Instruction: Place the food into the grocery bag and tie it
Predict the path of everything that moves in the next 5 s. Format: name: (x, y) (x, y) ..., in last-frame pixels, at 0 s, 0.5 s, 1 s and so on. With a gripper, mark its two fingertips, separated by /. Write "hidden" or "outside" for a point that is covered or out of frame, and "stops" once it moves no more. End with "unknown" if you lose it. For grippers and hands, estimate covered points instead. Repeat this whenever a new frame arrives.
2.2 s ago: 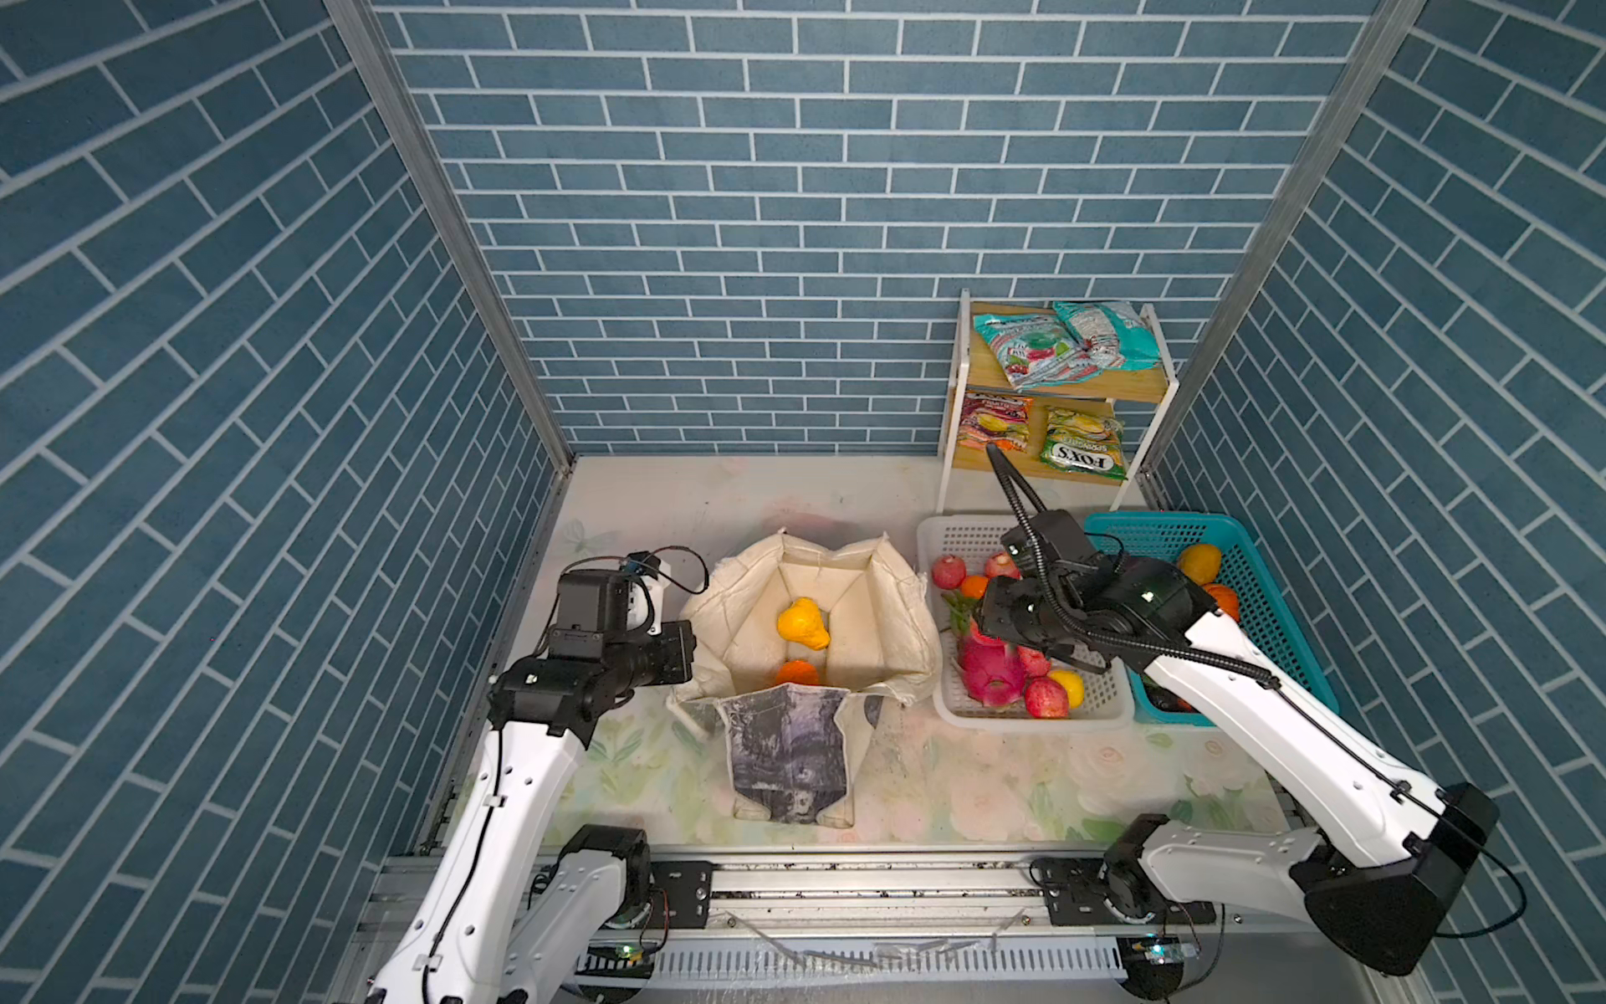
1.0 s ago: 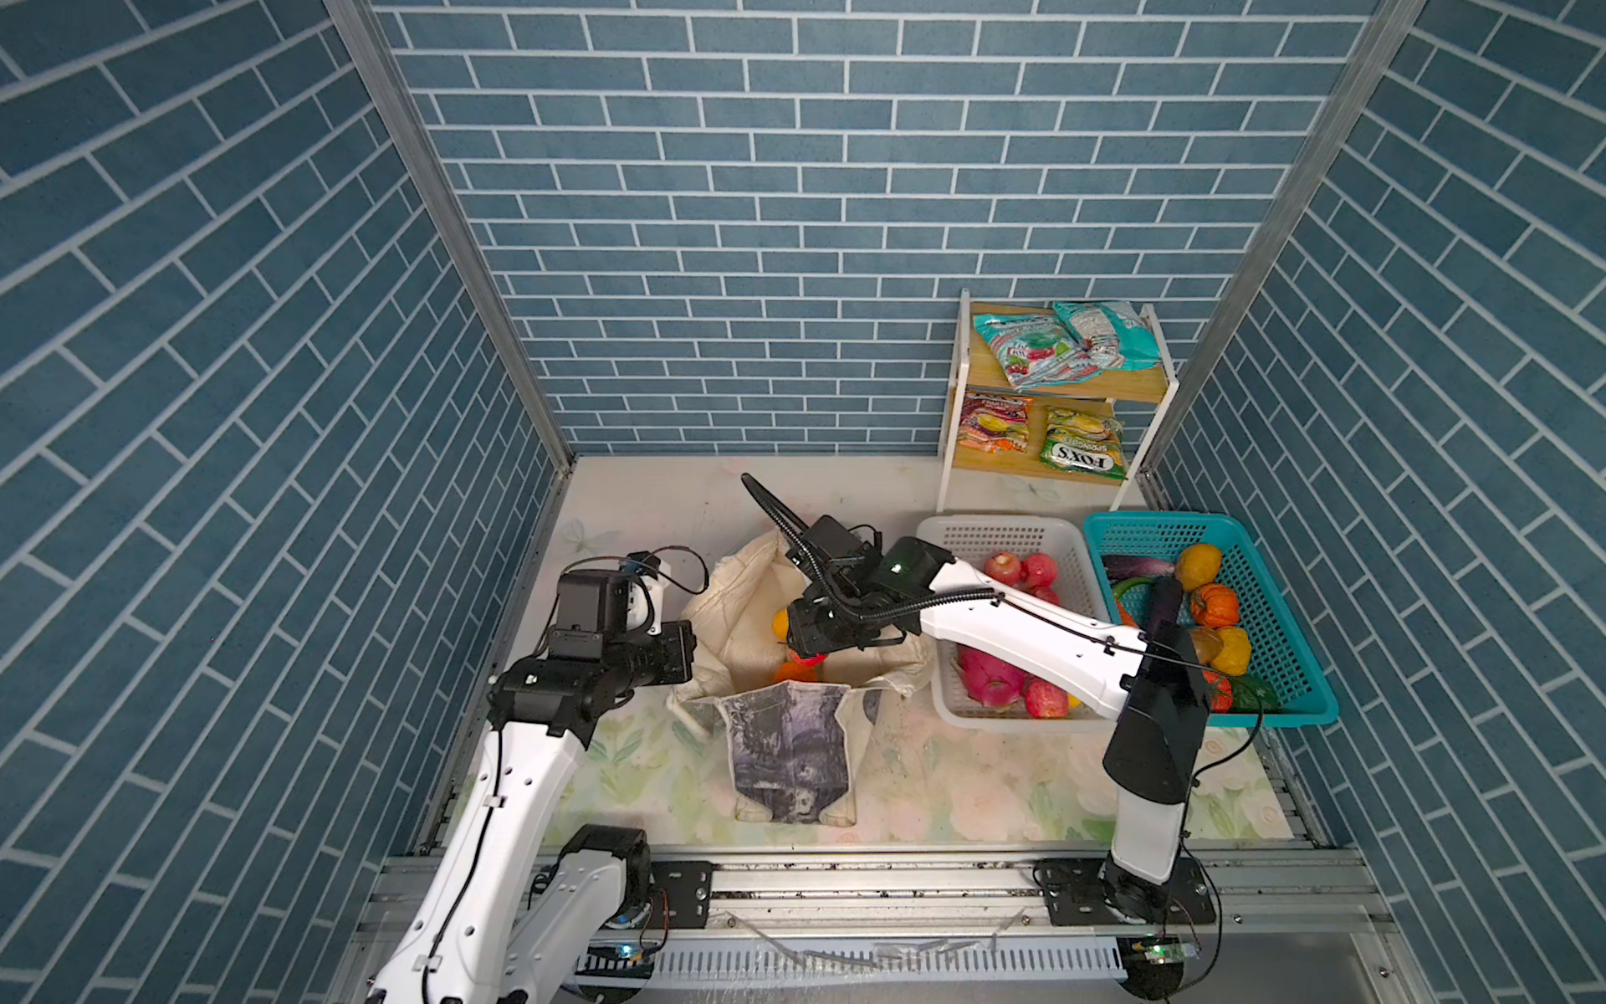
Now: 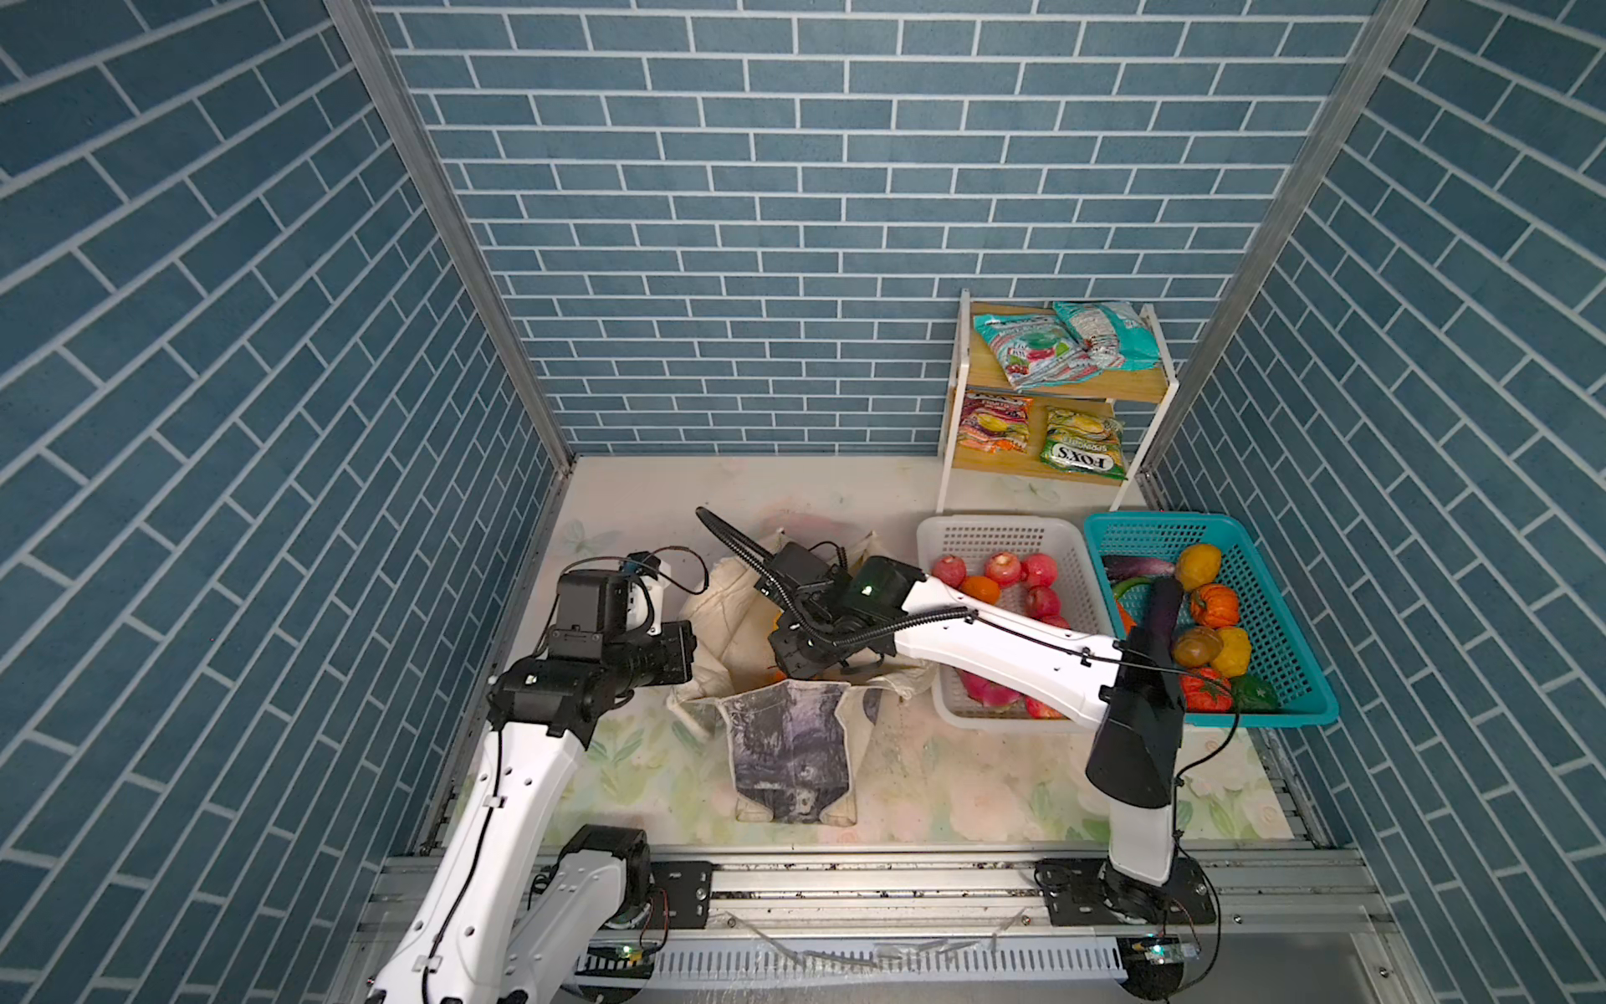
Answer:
pink dragon fruit: (986, 663) (986, 663) (986, 663) (986, 663) (986, 663) (986, 663) (986, 663) (986, 663) (986, 663) (988, 660) (1003, 613)
robot's right gripper: (781, 662)/(810, 646) (794, 680)/(833, 659) (788, 661)/(845, 630) (895, 559)/(965, 536) (987, 625)/(1055, 612) (981, 653)/(1044, 641) (969, 661)/(1030, 649) (963, 668)/(1019, 657) (963, 667)/(1013, 658) (967, 664)/(1011, 657) (987, 613)/(1033, 609)

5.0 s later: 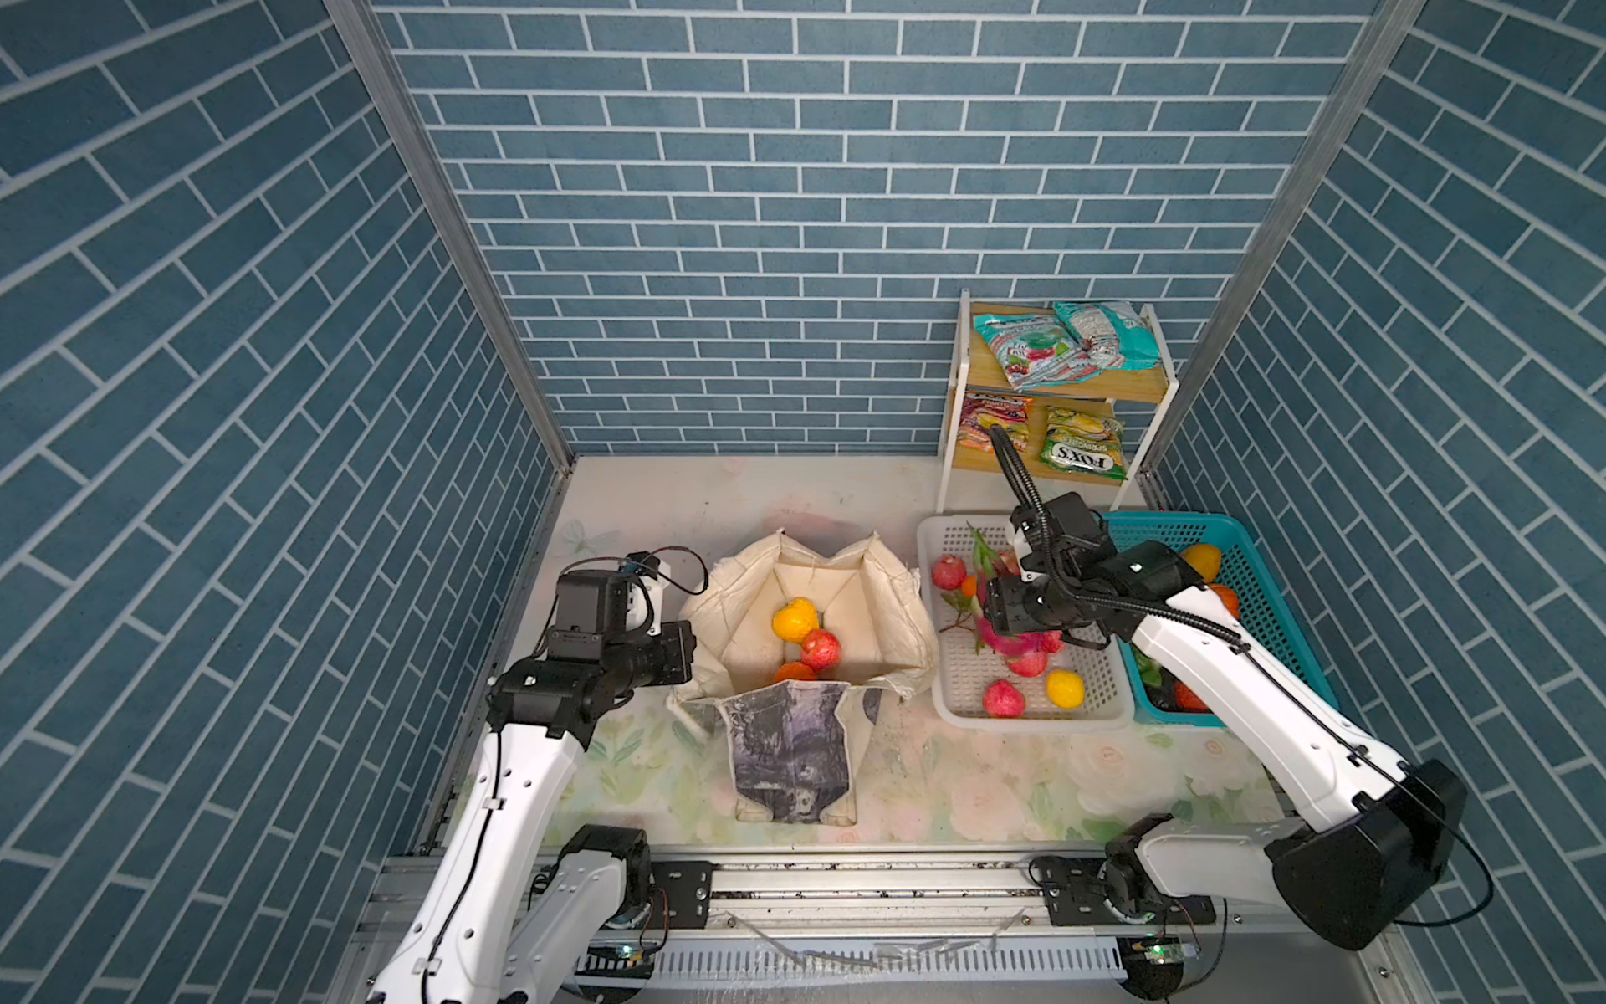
pink dragon fruit: (1004, 610) (954, 559) (855, 578) (821, 615) (828, 626) (835, 637) (839, 642) (843, 645) (840, 651) (836, 657) (833, 663)
robot's right gripper: (989, 610)/(1035, 606) (969, 555)/(1013, 551) (835, 599)/(873, 578) (808, 633)/(844, 610) (805, 642)/(840, 618) (824, 646)/(860, 621) (821, 659)/(855, 635) (803, 657)/(855, 619) (849, 588)/(911, 549) (977, 577)/(1048, 563) (1014, 612)/(1073, 620)

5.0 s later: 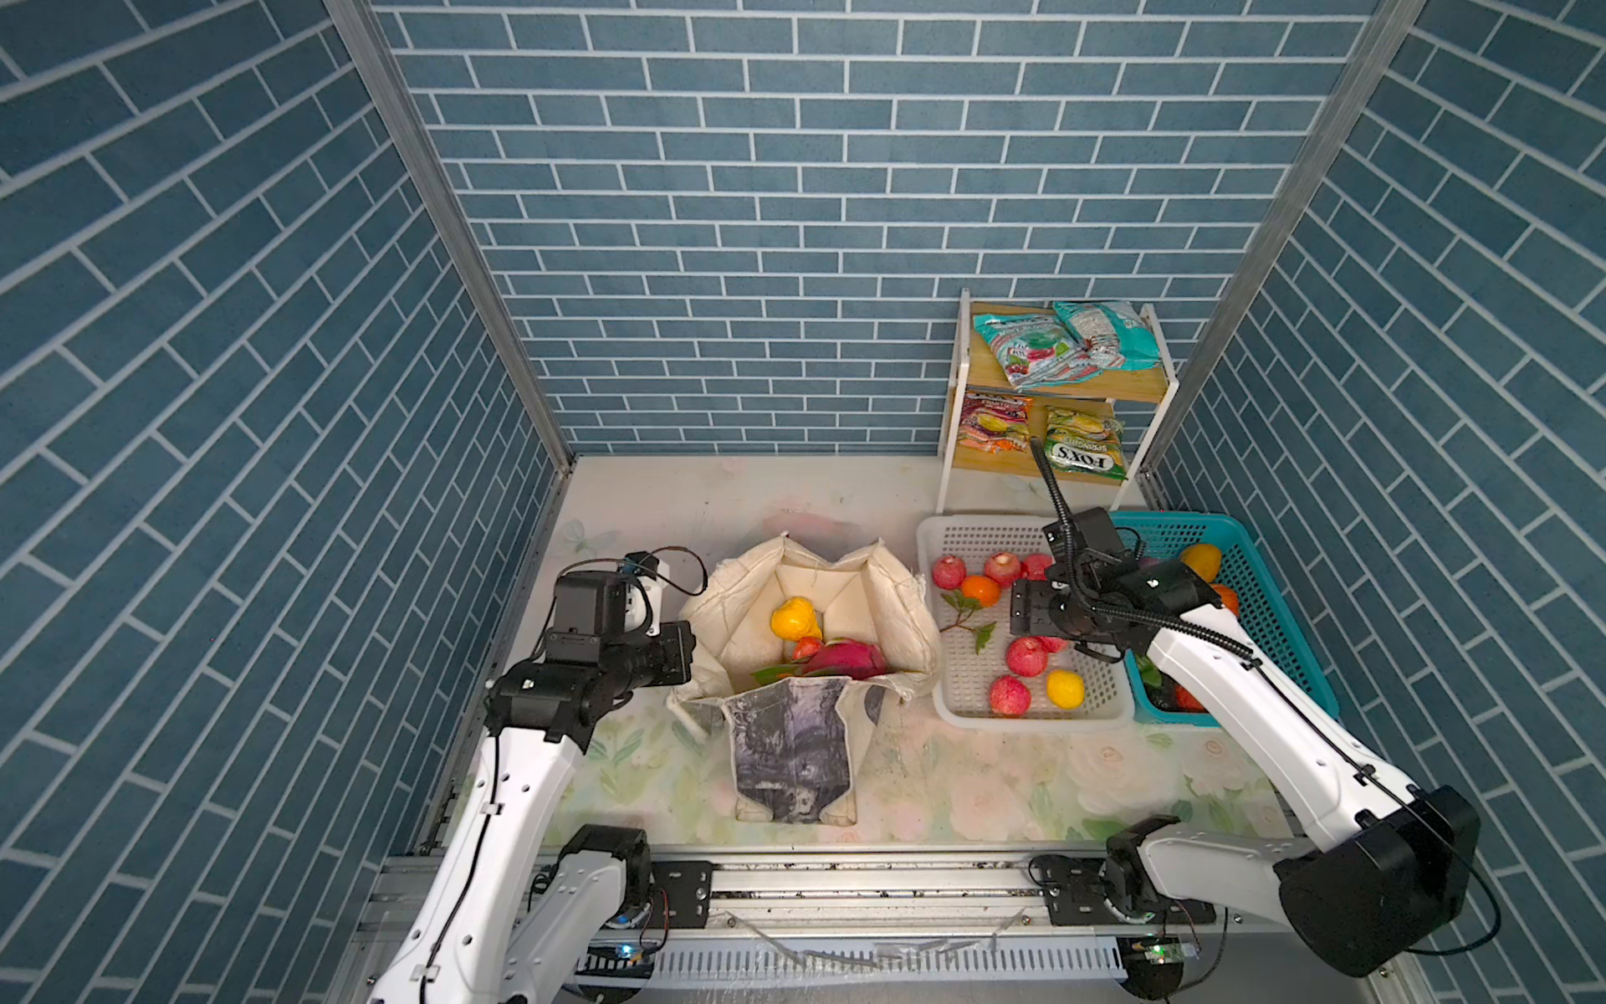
red apple: (1026, 658) (1026, 658) (1026, 658) (1026, 658) (1025, 656) (1024, 655) (1027, 646) (1027, 583) (908, 581) (846, 617) (838, 633)
robot's right gripper: (1013, 611)/(1073, 618) (1014, 621)/(1066, 637) (1010, 630)/(1060, 647) (1006, 634)/(1057, 654) (1006, 642)/(1054, 660) (1006, 644)/(1047, 661) (1012, 642)/(1044, 657) (1024, 572)/(1057, 589) (896, 565)/(931, 563) (821, 631)/(854, 616) (823, 643)/(855, 625)

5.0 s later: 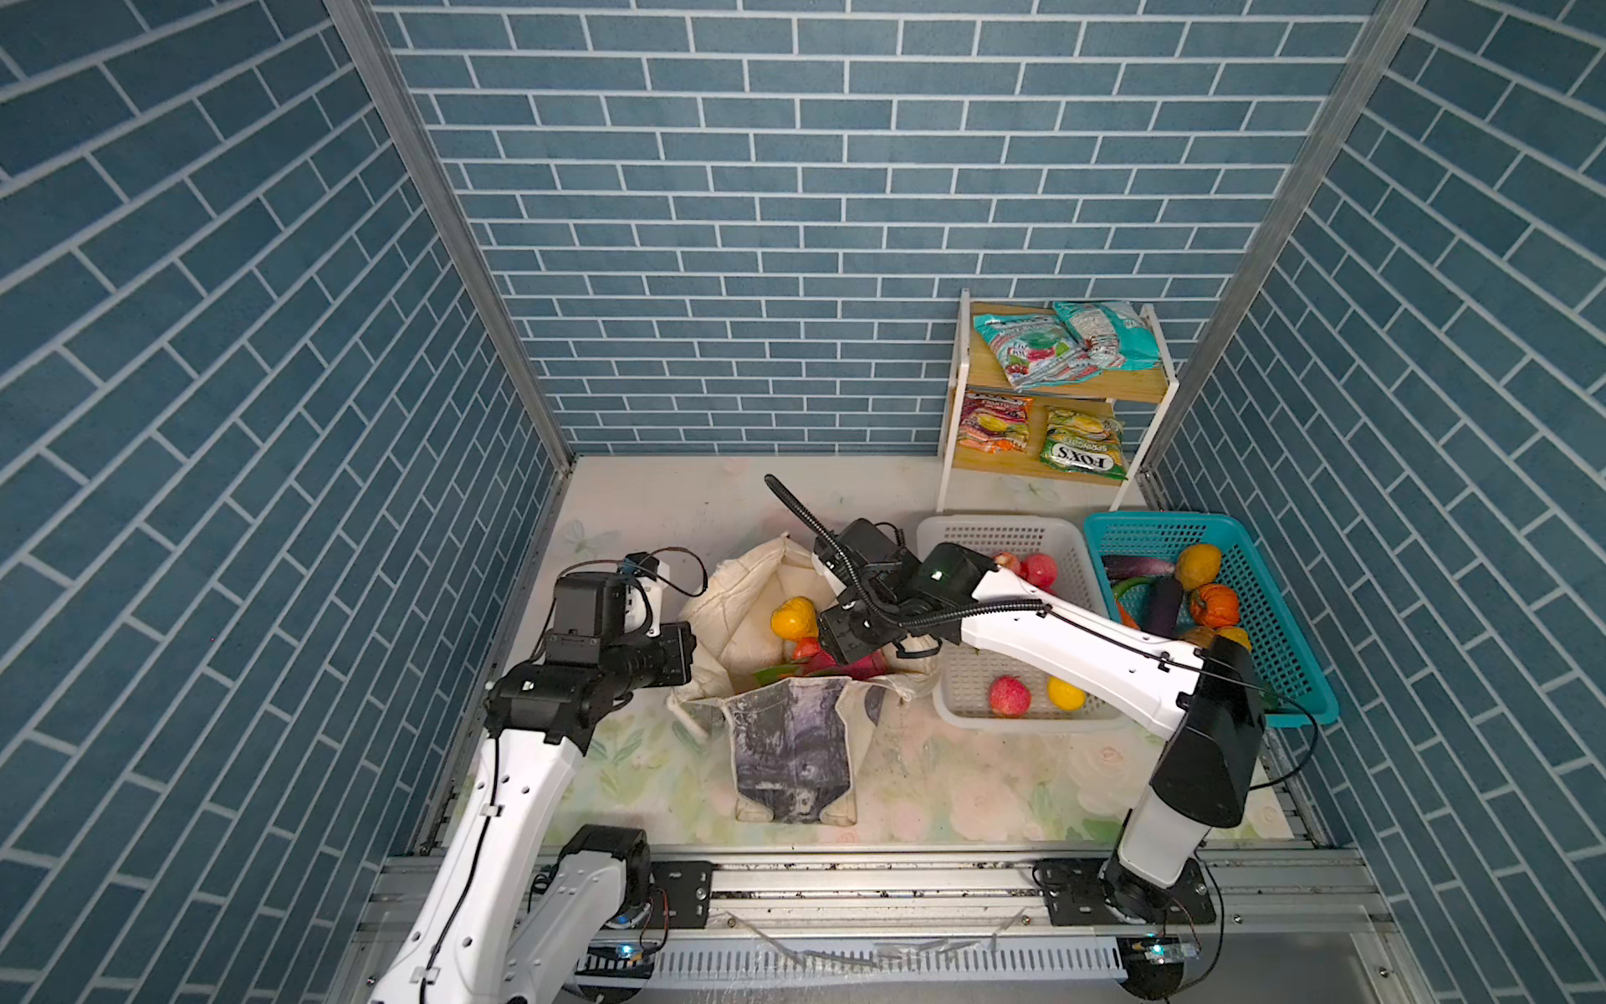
robot's right gripper: (823, 643)/(855, 625) (822, 654)/(867, 627) (825, 633)/(883, 600) (946, 550)/(1019, 530) (1028, 614)/(1093, 618) (1106, 608)/(1170, 632) (1199, 607)/(1248, 657) (1214, 612)/(1244, 664) (1201, 618)/(1221, 662) (1196, 619)/(1212, 657) (1185, 612)/(1202, 643)

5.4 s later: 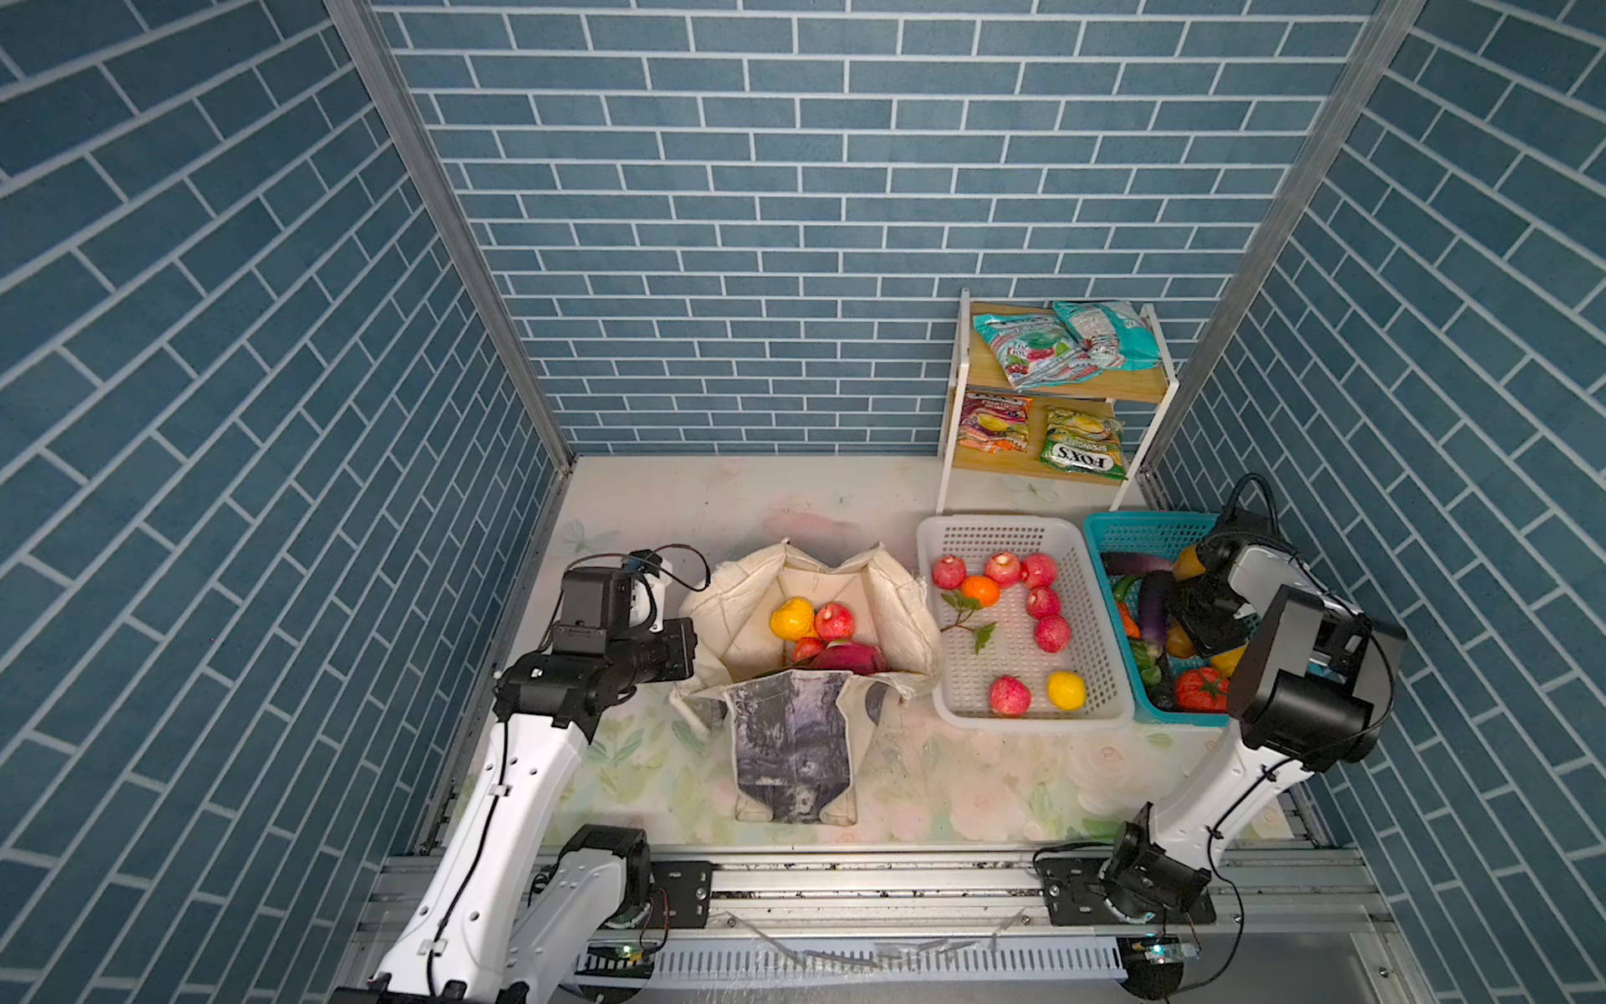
brown potato: (1187, 638) (1169, 622) (1102, 562) (1005, 520) (895, 565) (811, 616) (793, 635) (770, 645) stops
robot's right gripper: (1176, 616)/(1198, 652) (1181, 615)/(1201, 645) (1187, 536)/(1216, 566) (990, 519)/(1026, 528) (821, 591)/(856, 576) (793, 627)/(825, 608) (787, 638)/(824, 615) (790, 615)/(847, 574) (1035, 525)/(1114, 520) (1179, 580)/(1244, 612) (1177, 578)/(1201, 620)

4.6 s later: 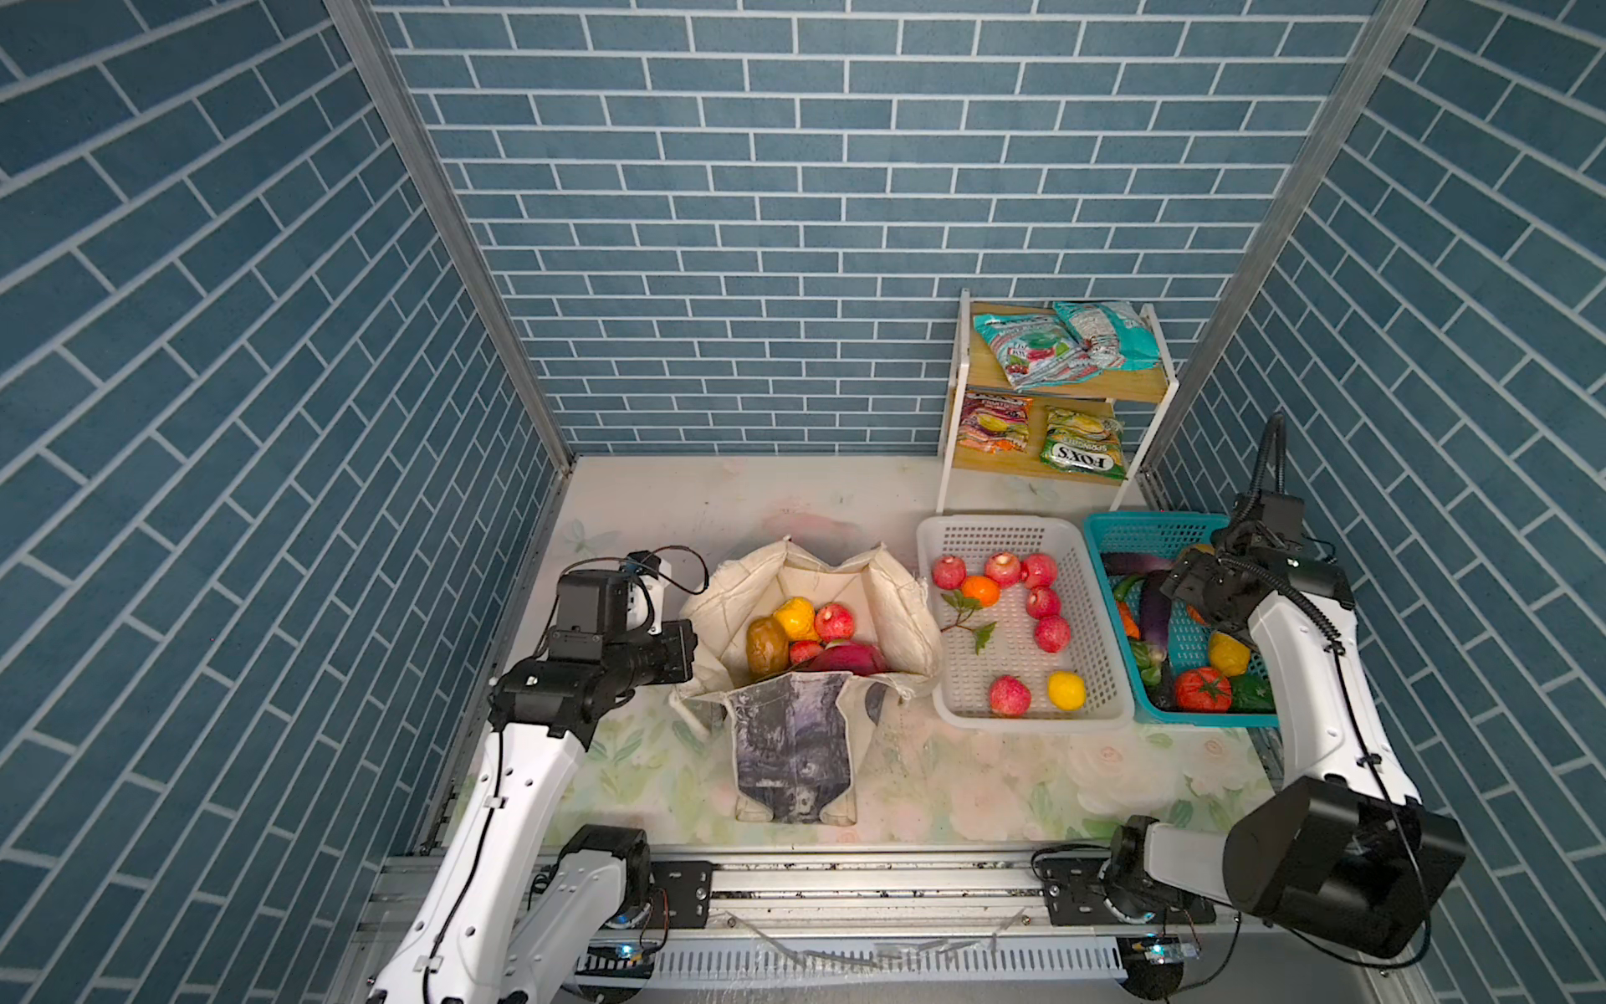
purple eggplant with pale tip: (1142, 567) (1142, 567) (1142, 567) (1142, 567) (1141, 561) (1142, 552) (1154, 525) (1159, 534) (1131, 559) (1028, 563) (907, 540)
robot's right gripper: (1183, 588)/(1242, 625) (1168, 569)/(1183, 610) (1134, 541)/(1136, 582) (1131, 542)/(1130, 582) (1129, 538)/(1126, 574) (1127, 548)/(1125, 566) (1151, 516)/(1149, 536) (1161, 520)/(1160, 541) (1134, 552)/(1141, 573) (1023, 563)/(1036, 577) (894, 541)/(914, 542)

